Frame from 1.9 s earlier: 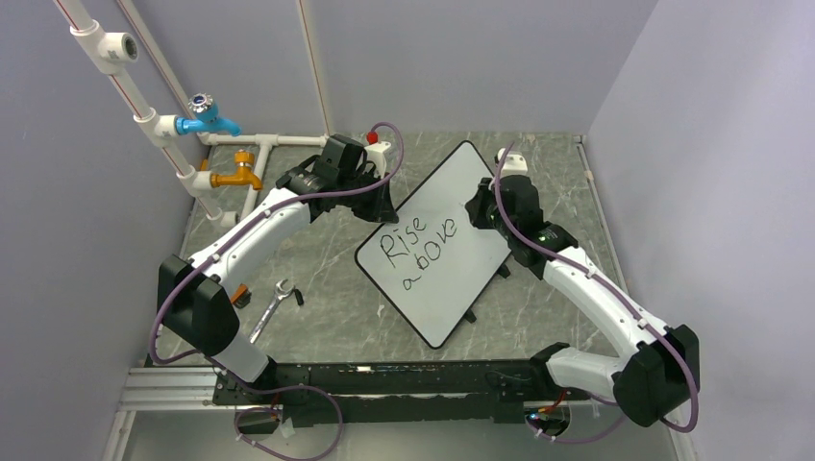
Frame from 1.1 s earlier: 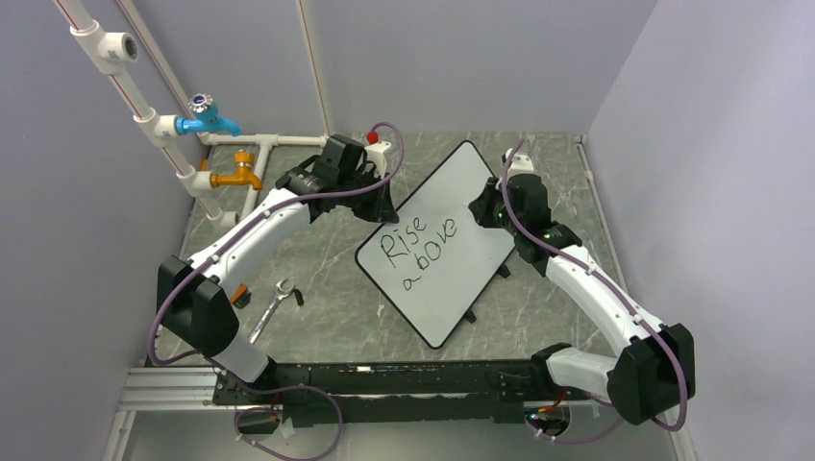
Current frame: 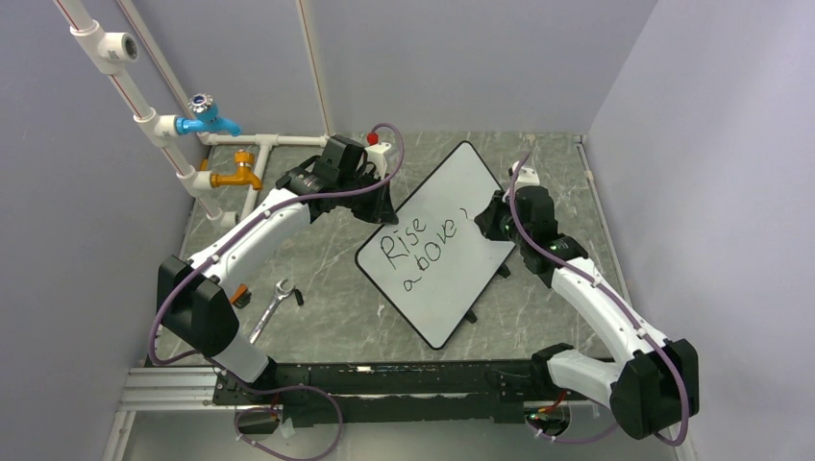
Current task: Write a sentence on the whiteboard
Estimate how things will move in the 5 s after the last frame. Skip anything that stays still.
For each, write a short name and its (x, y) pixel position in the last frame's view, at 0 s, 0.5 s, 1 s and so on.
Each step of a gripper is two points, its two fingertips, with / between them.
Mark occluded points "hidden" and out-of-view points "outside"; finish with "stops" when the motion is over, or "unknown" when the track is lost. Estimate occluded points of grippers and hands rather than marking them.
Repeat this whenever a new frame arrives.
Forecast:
white marker pen: (485, 220) (474, 210) (471, 208) (479, 201) (484, 200) (481, 203) (483, 199) (483, 196) (479, 196) (484, 212) (487, 205)
robot's right gripper: (478, 218)/(481, 219) (467, 208)/(470, 208) (465, 205)/(468, 206) (474, 198)/(478, 198) (479, 198)/(482, 198) (475, 201)/(478, 201) (478, 196)/(481, 196) (476, 194)/(479, 195) (472, 193)/(475, 194) (476, 210)/(479, 210) (483, 214)/(486, 215)

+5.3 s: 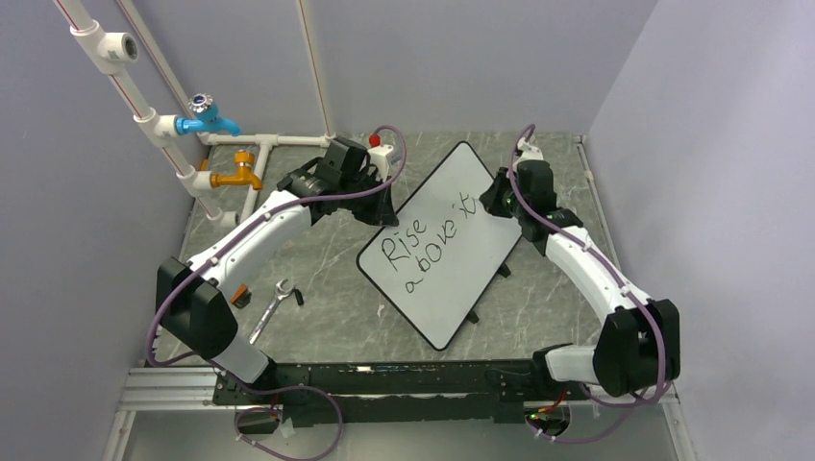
white marker pen: (489, 200) (486, 207) (481, 233) (477, 259) (467, 284) (460, 295) (458, 294) (454, 293) (450, 295) (454, 302) (457, 302)
robot's right gripper: (482, 198)/(485, 198) (493, 190)/(496, 191) (492, 221)/(496, 221) (475, 256)/(477, 255) (457, 286)/(460, 285) (456, 293)/(458, 292) (453, 293)/(456, 292) (450, 292)/(453, 291) (446, 293)/(448, 292) (448, 301)/(450, 301) (453, 302)/(456, 301)

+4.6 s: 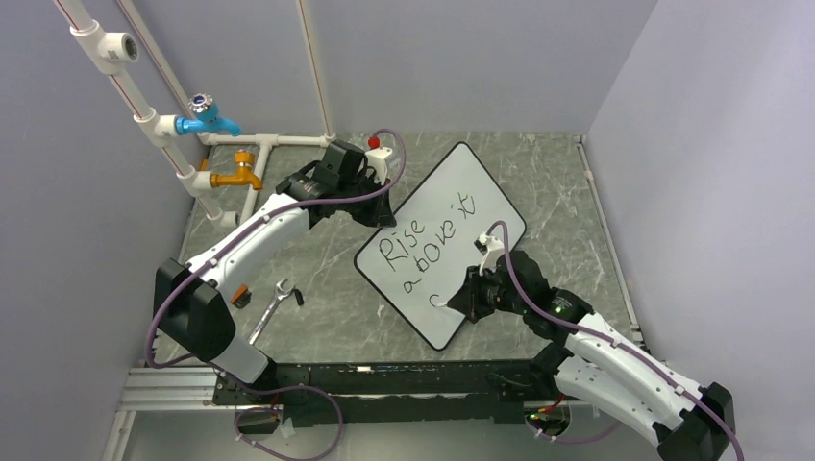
white marker pen: (455, 303) (458, 302) (458, 298) (458, 295) (458, 292) (461, 295) (466, 295) (468, 259) (463, 262) (459, 276) (460, 278)
robot's right gripper: (450, 302)/(452, 302) (454, 301)/(457, 300) (454, 291)/(457, 290) (449, 289)/(452, 288) (452, 290)/(454, 290) (456, 294)/(459, 293) (459, 294)/(462, 293) (462, 252)/(465, 252) (457, 258)/(460, 257) (453, 278)/(455, 277) (453, 277)/(456, 276)

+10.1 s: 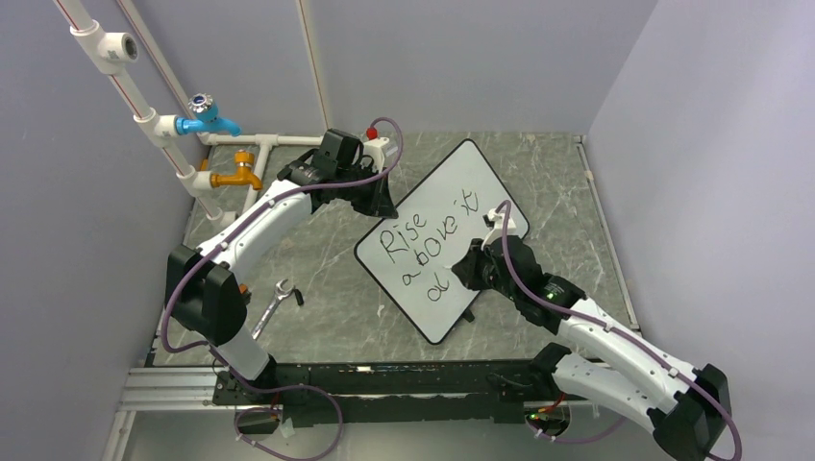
black-framed whiteboard: (443, 239) (443, 239) (443, 239) (443, 239) (443, 239) (443, 239) (443, 239) (443, 239) (450, 240) (456, 241) (466, 242)
white marker pen: (460, 269) (458, 267) (458, 267) (461, 272) (466, 281) (469, 285) (470, 285) (467, 255) (474, 254) (481, 254) (488, 255)
robot's left gripper: (396, 215)/(396, 215) (396, 215)/(396, 215) (396, 215)/(396, 215) (396, 215)/(396, 215) (396, 215)/(396, 215) (396, 215)/(396, 215) (396, 215)/(396, 215) (397, 215)/(397, 215) (397, 215)/(397, 215) (400, 216)/(400, 216) (420, 213)/(420, 213)
robot's right gripper: (455, 267)/(458, 267) (453, 264)/(456, 264) (453, 265)/(456, 265) (455, 270)/(459, 270) (461, 279)/(464, 279) (464, 284)/(467, 284) (465, 283)/(468, 283) (461, 254)/(465, 253) (469, 243)/(472, 242) (474, 252)/(477, 252) (483, 251)/(487, 251)

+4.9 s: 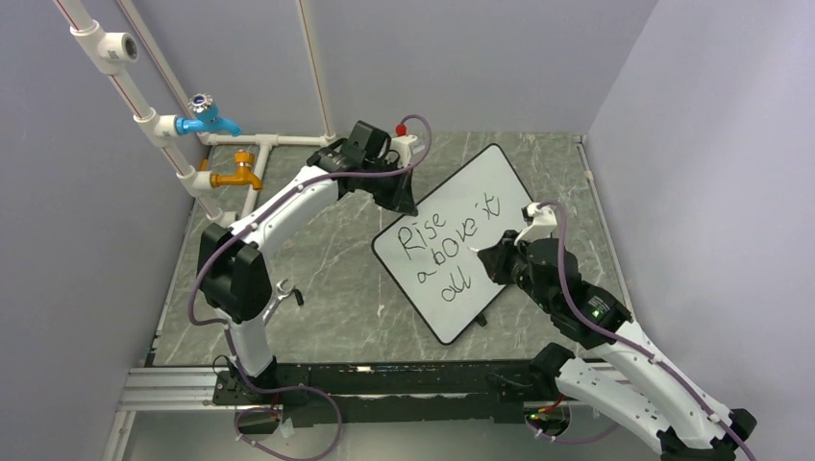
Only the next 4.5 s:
black-framed whiteboard: (462, 242) (489, 245) (495, 247) stops
white marker pen: (486, 255) (498, 261) (500, 262) (500, 263) (500, 263) (495, 264) (486, 261) stops
robot's left gripper: (416, 213)/(416, 213) (444, 212)/(444, 212) (449, 211)/(451, 212) (443, 205)/(451, 211) (427, 186)/(445, 196) (328, 212)/(354, 216) (293, 278)/(316, 276) (289, 300)/(307, 293) (296, 301)/(309, 295) (297, 299)/(306, 295)
robot's right gripper: (482, 251)/(485, 251) (494, 257)/(498, 257) (496, 260)/(500, 259) (496, 260)/(500, 260) (496, 260)/(499, 260) (490, 259)/(493, 259) (480, 257)/(484, 257) stops

